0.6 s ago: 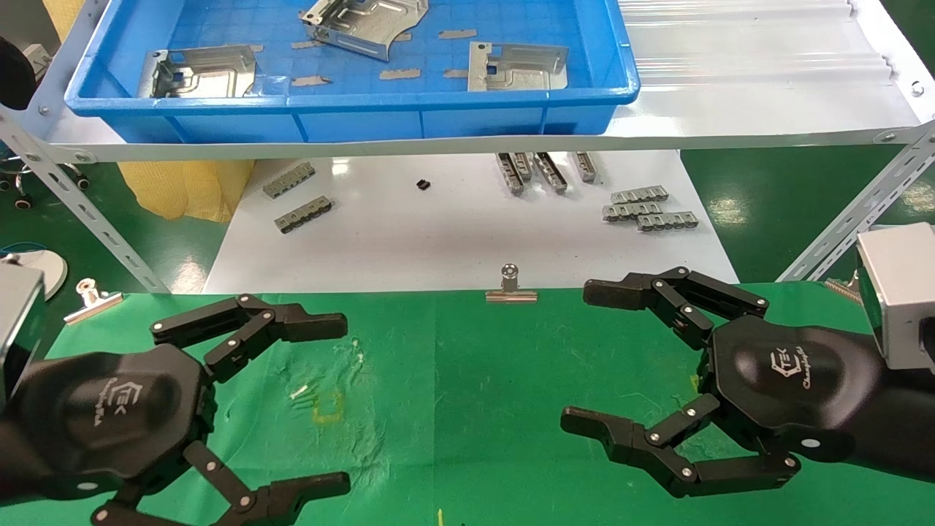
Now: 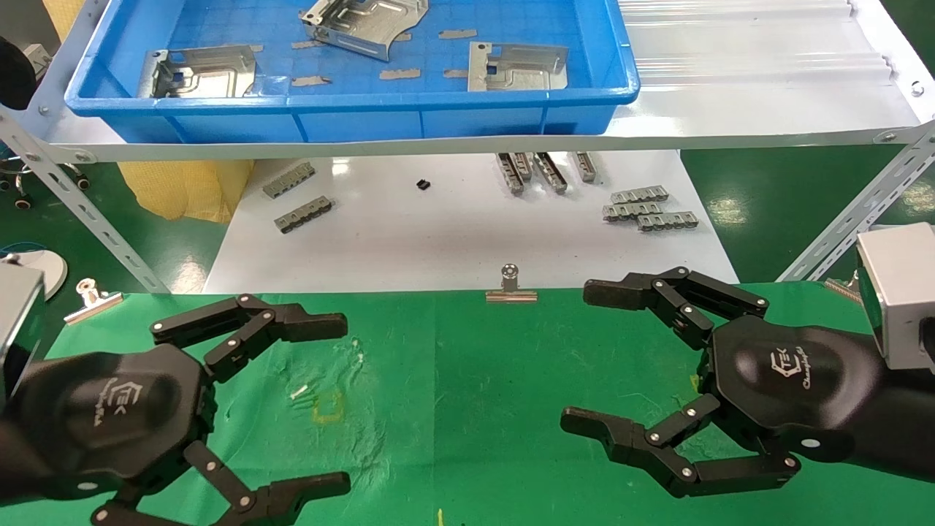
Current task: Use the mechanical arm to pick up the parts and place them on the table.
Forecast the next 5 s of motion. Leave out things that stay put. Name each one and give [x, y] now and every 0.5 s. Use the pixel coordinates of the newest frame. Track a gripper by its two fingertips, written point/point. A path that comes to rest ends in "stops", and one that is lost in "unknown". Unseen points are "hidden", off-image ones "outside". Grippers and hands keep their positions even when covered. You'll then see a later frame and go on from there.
stamped metal plate with curved notch: [365, 19] [365, 19] [365, 19] [365, 19] [365, 19] [365, 19] [365, 19] [365, 18] [362, 11] [358, 3] [346, 0]
robot's left gripper: [351, 454]/[345, 327] [351, 454]/[345, 327] [351, 454]/[345, 327] [351, 454]/[345, 327] [351, 382]/[337, 267] [378, 63]/[331, 4] outside outside [358, 3]/outside outside outside
robot's right gripper: [619, 403]/[626, 303] [617, 400]/[624, 305] [607, 384]/[614, 313] [600, 361]/[603, 330] [599, 348]/[600, 341] [599, 347]/[599, 342] [599, 347]/[599, 342] [599, 351]/[600, 338] [601, 369]/[606, 323] [612, 392]/[619, 308] [619, 402]/[626, 303]

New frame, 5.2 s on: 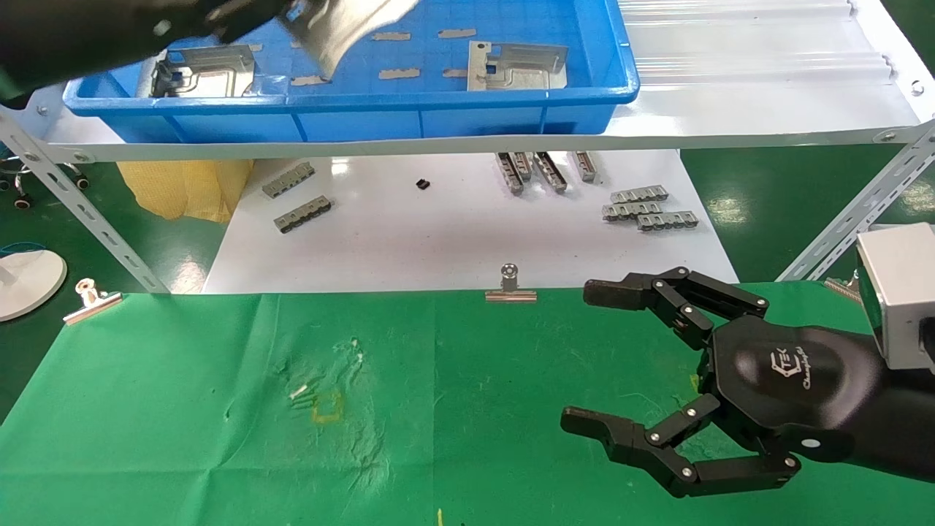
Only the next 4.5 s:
stamped metal plate with curved notch: [351, 10] [331, 268] [325, 421] [333, 416] stops
robot's left gripper: outside [314, 242]/[312, 229] [341, 373]/[342, 361] [335, 367]/[336, 356] [330, 352]/[329, 328] [325, 359]/[320, 309] [330, 365]/[321, 296] [343, 363]/[330, 285] [349, 373]/[335, 285] [351, 412]/[340, 304]

